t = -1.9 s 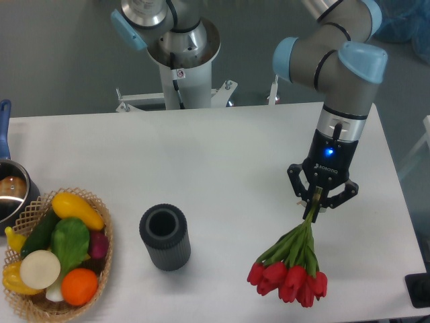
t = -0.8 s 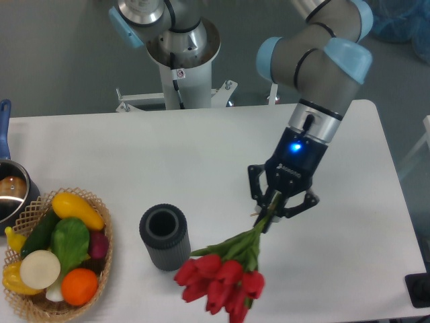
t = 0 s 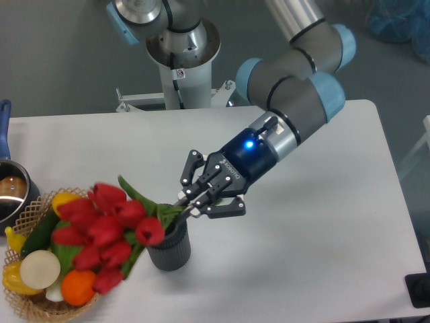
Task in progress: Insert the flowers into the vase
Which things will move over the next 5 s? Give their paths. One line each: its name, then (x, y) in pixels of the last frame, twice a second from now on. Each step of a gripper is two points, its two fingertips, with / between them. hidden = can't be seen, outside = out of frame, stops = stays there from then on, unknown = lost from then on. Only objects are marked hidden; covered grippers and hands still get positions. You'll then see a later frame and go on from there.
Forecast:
red tulip bouquet: (113, 231) (98, 186) (90, 153) (97, 150) (100, 150) (102, 153) (104, 156) (105, 160) (107, 162) (115, 168) (127, 174)
gripper: (178, 219)/(172, 213) (147, 213)/(144, 207) (130, 193)/(128, 189) (126, 188)/(124, 184) (127, 194)/(125, 191) (130, 197)/(127, 193) (131, 197)/(127, 193) (133, 202)/(129, 197) (133, 203)/(129, 197) (140, 206)/(134, 200) (153, 211)/(147, 204)

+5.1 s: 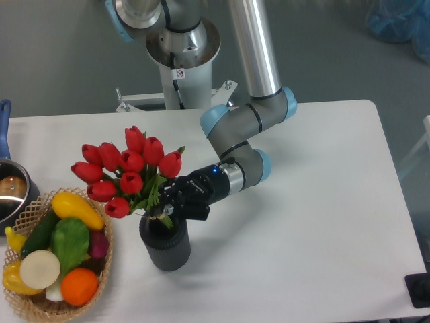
red tulip bouquet: (130, 175) (131, 178) (133, 177) (143, 176) (161, 174) (166, 172) (171, 169) (168, 171) (167, 172) (176, 168) (177, 168)
gripper: (154, 212)/(148, 206) (156, 215)/(149, 208) (158, 216)/(150, 208) (159, 219)/(151, 211) (161, 220)/(153, 212) (162, 218)/(154, 211) (166, 214)/(158, 207) (166, 216)/(158, 209) (165, 219)/(158, 212) (170, 212)/(161, 204) (168, 214)/(160, 206)

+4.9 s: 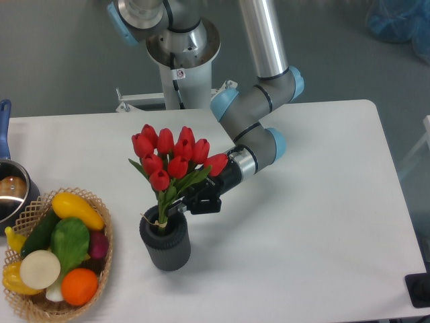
red tulip bouquet: (176, 168) (180, 175) (183, 186) (172, 193) (162, 200) (155, 198) (152, 195) (150, 190) stops
dark gray ribbed vase: (165, 237) (165, 237) (164, 234) (167, 232) (166, 230) stops
gripper: (168, 214)/(160, 205) (170, 215)/(159, 204) (174, 217)/(157, 201) (177, 218)/(156, 198) (179, 219)/(157, 197) (183, 220)/(157, 195) (191, 215)/(163, 190) (198, 208)/(170, 183) (220, 201)/(191, 176) (295, 185)/(257, 165) (357, 155)/(314, 143)

